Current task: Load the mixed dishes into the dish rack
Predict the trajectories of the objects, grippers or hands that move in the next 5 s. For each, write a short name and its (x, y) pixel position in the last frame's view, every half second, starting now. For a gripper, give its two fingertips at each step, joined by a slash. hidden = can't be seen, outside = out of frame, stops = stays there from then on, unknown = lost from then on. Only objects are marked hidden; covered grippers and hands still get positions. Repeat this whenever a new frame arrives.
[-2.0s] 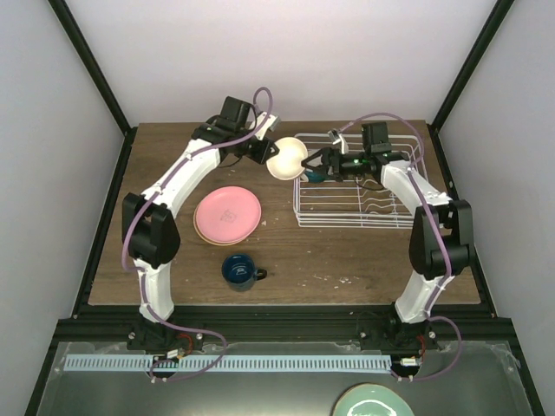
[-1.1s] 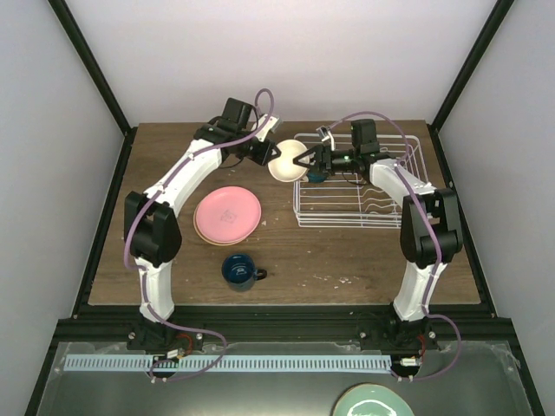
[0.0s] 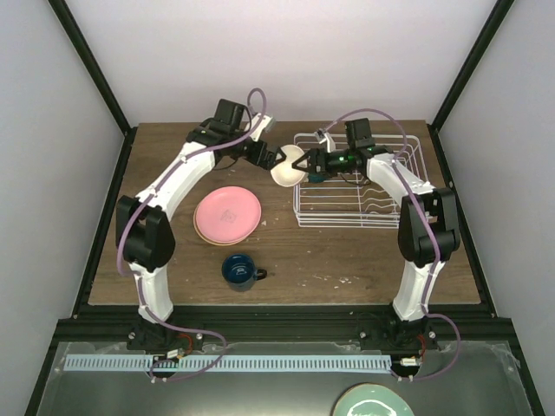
beige bowl: (289, 166) (308, 170) (328, 180) (334, 190) (338, 195) (339, 198) (335, 198) (327, 200) (326, 209) (320, 212) (318, 212)
robot's left gripper: (262, 146)/(284, 157) (216, 131)/(242, 137) (209, 143)/(237, 148) (196, 149)/(226, 155) (197, 151)/(227, 157) (197, 151)/(227, 157) (198, 152)/(228, 157) (200, 154)/(229, 159) (202, 154)/(230, 160) (203, 155)/(231, 160) (197, 163)/(226, 167)
robot's right gripper: (293, 166)/(301, 170) (311, 161)/(327, 162) (320, 177)/(341, 175) (321, 184)/(341, 177) (328, 191)/(347, 182) (331, 196)/(348, 186) (324, 200)/(348, 185) (315, 207)/(339, 191) (315, 219)/(340, 203) (303, 206)/(331, 191) (333, 204)/(363, 194)

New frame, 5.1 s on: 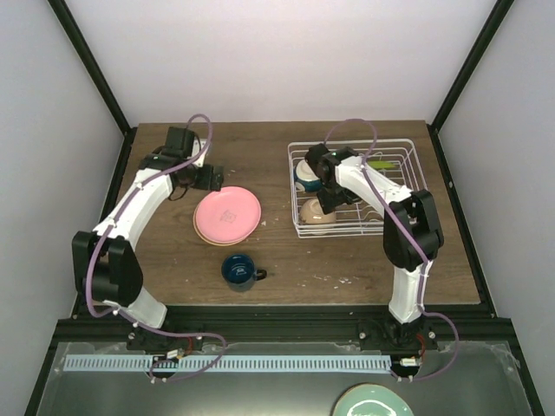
dark blue mug: (240, 272) (240, 272) (240, 272) (240, 272) (242, 269) (246, 261) (247, 231) (247, 168) (255, 159) (255, 150) (256, 142)
robot's left gripper: (194, 176)/(223, 180) (200, 215)/(231, 219) (203, 255)/(233, 259) (212, 262)/(239, 265) (223, 265)/(240, 267) (230, 266)/(232, 266) (235, 231)/(237, 231) (228, 158)/(230, 159) (231, 150)/(233, 151) (234, 143)/(236, 144) (237, 139)/(239, 140)
robot's right gripper: (335, 208)/(364, 198) (333, 211)/(361, 200) (324, 176)/(353, 169) (315, 156)/(345, 152) (321, 158)/(350, 154) (321, 159)/(351, 155) (319, 159)/(348, 157) (310, 151)/(333, 153) (290, 133)/(301, 141) (282, 138)/(288, 147) (266, 148)/(269, 156)

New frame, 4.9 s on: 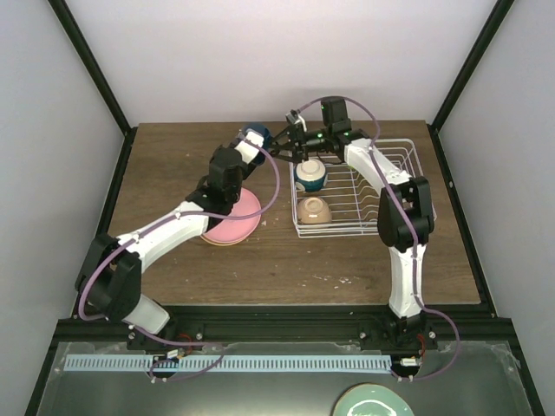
dark blue mug: (256, 142) (256, 141) (257, 139) (278, 141) (315, 152) (340, 181) (345, 178) (347, 178) (345, 180) (341, 181) (338, 184)
robot's left gripper: (237, 139)/(239, 140) (238, 140)/(240, 141) (229, 136)/(250, 145) (224, 140)/(255, 154) (203, 142)/(236, 153) (205, 145)/(238, 155) (204, 146)/(237, 156) stops
robot's right gripper: (268, 147)/(271, 155) (267, 151)/(268, 153) (270, 148)/(271, 149) (284, 150)/(285, 151) (326, 155)/(328, 156) (346, 195)/(348, 196) (348, 188)/(351, 188) (350, 184)/(352, 184) (347, 190)/(349, 190) (339, 191)/(342, 191) (330, 197)/(344, 195)

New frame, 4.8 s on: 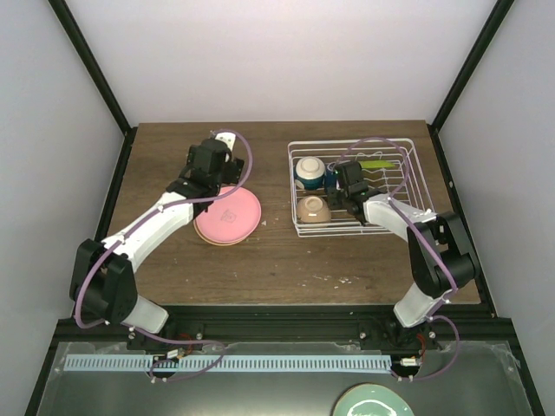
pink plate: (228, 215) (228, 215) (228, 215) (228, 215) (228, 215) (230, 214) (228, 209) (216, 185) (223, 174) (232, 172) (241, 180)
robot's left gripper: (202, 149)/(235, 159) (198, 153)/(230, 162) (184, 184)/(214, 183) (192, 214)/(215, 213) (197, 218)/(211, 218) (200, 217)/(204, 217) (198, 212)/(200, 212) (183, 181)/(184, 180) (189, 173)/(190, 172) (200, 169)/(201, 168) (195, 169)/(213, 168)
robot's right gripper: (333, 194)/(342, 192) (326, 198)/(350, 194) (319, 160)/(344, 156) (312, 156)/(336, 151) (312, 157)/(336, 152) (311, 157)/(335, 152) (309, 155)/(332, 149) (287, 156)/(311, 150) (265, 163)/(281, 160) (247, 171)/(256, 169) (253, 169)/(255, 169)

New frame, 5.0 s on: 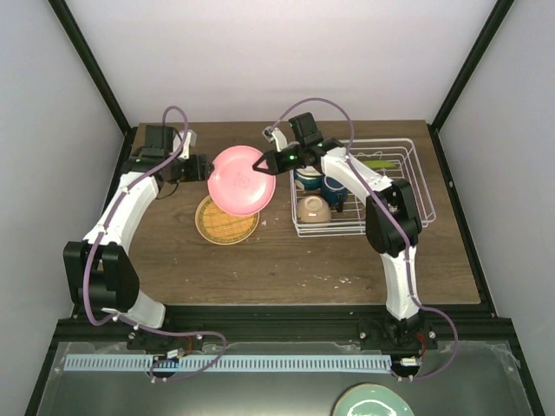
pink plate: (242, 181) (276, 154) (332, 163) (357, 166) hidden (380, 173) (376, 176) (373, 175) (376, 174) (387, 172) (390, 178)
robot's left gripper: (193, 169)/(213, 167) (168, 146)/(192, 141) (173, 149)/(196, 143) (178, 150)/(200, 144) (178, 149)/(200, 144) (178, 150)/(200, 144) (176, 150)/(199, 144) (176, 150)/(198, 145) (176, 151)/(198, 146) (175, 154)/(198, 148) (174, 156)/(197, 149)
robot's right gripper: (254, 168)/(256, 168) (287, 138)/(288, 136) (340, 145)/(342, 143) (373, 158)/(375, 156) (385, 165)/(387, 163) (381, 168)/(381, 165) (371, 171)/(372, 169) (365, 173)/(366, 170) (369, 171)/(369, 169) (377, 167)/(377, 164) (379, 174)/(379, 171)

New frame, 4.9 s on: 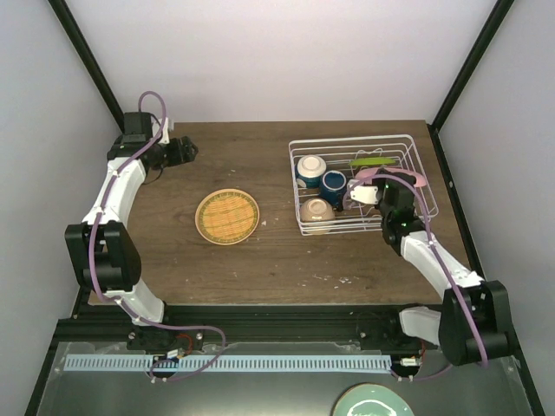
yellow woven-pattern plate: (227, 217) (227, 217) (227, 217) (227, 217) (227, 217) (227, 217) (227, 217) (227, 217) (225, 218) (237, 218) (243, 218)
robot's left gripper: (174, 156)/(197, 149) (173, 156)/(196, 149) (172, 156)/(194, 149) (172, 156)/(194, 149) (172, 173)/(195, 165) (181, 203)/(204, 195) (195, 207)/(216, 202) (199, 216)/(222, 212) (196, 218)/(219, 216) (211, 219)/(215, 218) (216, 214)/(218, 214)
robot's right gripper: (380, 173)/(380, 171) (376, 176)/(376, 174) (373, 179)/(374, 172) (373, 184)/(376, 165) (344, 183)/(359, 151) (286, 131)/(310, 115) (271, 147)/(293, 132) (273, 149)/(297, 133) (273, 149)/(297, 132) (273, 154)/(296, 135) (272, 158)/(295, 139)

